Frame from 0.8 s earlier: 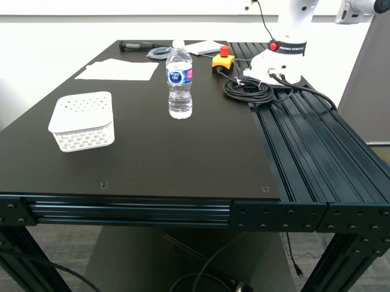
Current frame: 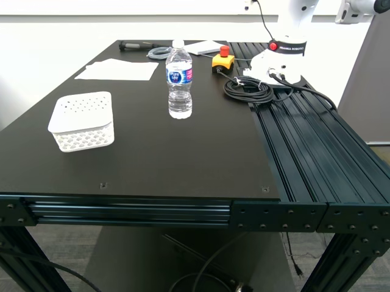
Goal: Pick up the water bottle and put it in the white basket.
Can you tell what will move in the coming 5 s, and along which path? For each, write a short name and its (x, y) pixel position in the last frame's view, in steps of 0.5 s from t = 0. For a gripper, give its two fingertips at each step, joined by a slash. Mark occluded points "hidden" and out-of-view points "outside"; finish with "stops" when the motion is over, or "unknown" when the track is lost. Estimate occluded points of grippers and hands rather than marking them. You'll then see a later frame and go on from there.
clear plastic water bottle: (179, 82) (179, 82) (179, 82) (179, 82) (179, 82) (179, 82) (179, 82) (181, 82) (170, 82) (127, 28) (82, 33)
black robot gripper: outside outside outside (180, 10)/(171, 3) (179, 22)/(170, 15) (178, 34)/(168, 26) (179, 50)/(169, 41) (181, 63)/(175, 53) (171, 63)/(168, 55) outside (71, 12)/(66, 9)

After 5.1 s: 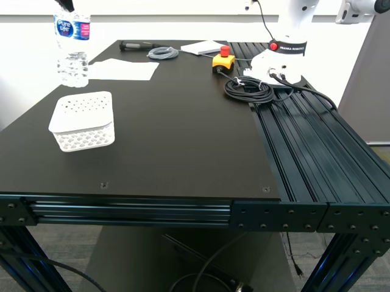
clear plastic water bottle: (73, 38) (73, 49) (79, 62) (61, 110) (58, 117) stops
black robot gripper: (71, 12)/(66, 9) (72, 24)/(67, 20) (75, 37)/(68, 33) (77, 38)/(66, 32) (78, 38)/(66, 32) (78, 38)/(66, 31) (79, 37)/(67, 30) stops

